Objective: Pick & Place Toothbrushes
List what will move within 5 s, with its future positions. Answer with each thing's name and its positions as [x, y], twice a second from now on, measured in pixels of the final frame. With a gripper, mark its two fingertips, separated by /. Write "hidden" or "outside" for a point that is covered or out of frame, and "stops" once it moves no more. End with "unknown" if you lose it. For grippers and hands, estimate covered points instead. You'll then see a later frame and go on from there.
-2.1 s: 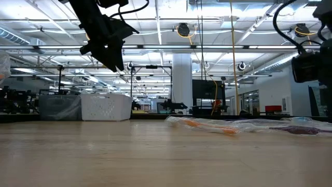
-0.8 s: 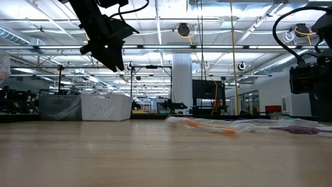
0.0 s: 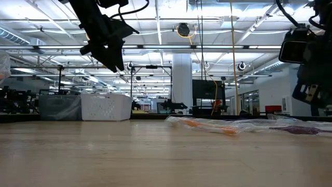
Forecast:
wrapped teal toothbrush: [299, 121] [299, 121] [299, 121] [299, 121] [299, 121] [299, 121] [299, 121] [298, 120] [258, 64] [233, 20] [231, 8]
robot's left gripper: [117, 72]/[124, 71] [117, 72]/[124, 71] [117, 72]/[124, 71] [118, 72]/[124, 70] [133, 63]/[140, 59] [150, 46]/[156, 39] [154, 39]/[160, 32] [154, 39]/[160, 32] [159, 31]/[165, 23] outside outside
robot's right gripper: [297, 80]/[297, 80] [296, 98]/[296, 98] [293, 81]/[293, 81] [295, 101]/[294, 101] [296, 105]/[293, 104] [297, 122]/[296, 121] [299, 133]/[299, 133] [292, 127]/[292, 127] [231, 54]/[231, 54] outside outside

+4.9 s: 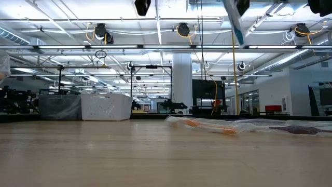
wrapped teal toothbrush: [231, 9] [230, 4] [230, 3] [230, 3] [232, 2] [221, 1] [166, 1] hidden hidden hidden hidden

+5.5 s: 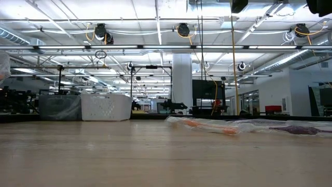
robot's left gripper: outside outside outside outside outside outside outside outside [86, 12]/[86, 5] [98, 12]/[100, 5] [102, 6]/outside
robot's right gripper: outside outside outside outside outside outside [221, 19]/[218, 26] [269, 76]/[265, 79] [309, 108]/[306, 108] [327, 113]/[326, 113] outside

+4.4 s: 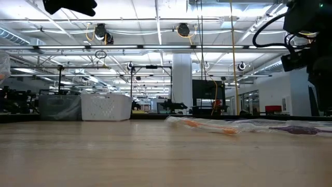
wrapped blue toothbrush: [317, 125] [317, 125] [316, 124] [291, 95] [236, 21] hidden hidden [178, 1] hidden hidden hidden
robot's left gripper: [96, 15]/[97, 8] [102, 6]/outside [102, 6]/outside [103, 6]/outside outside outside outside outside outside outside outside
robot's right gripper: [325, 110]/[324, 109] outside outside [278, 98]/[278, 98] outside outside outside outside outside outside outside

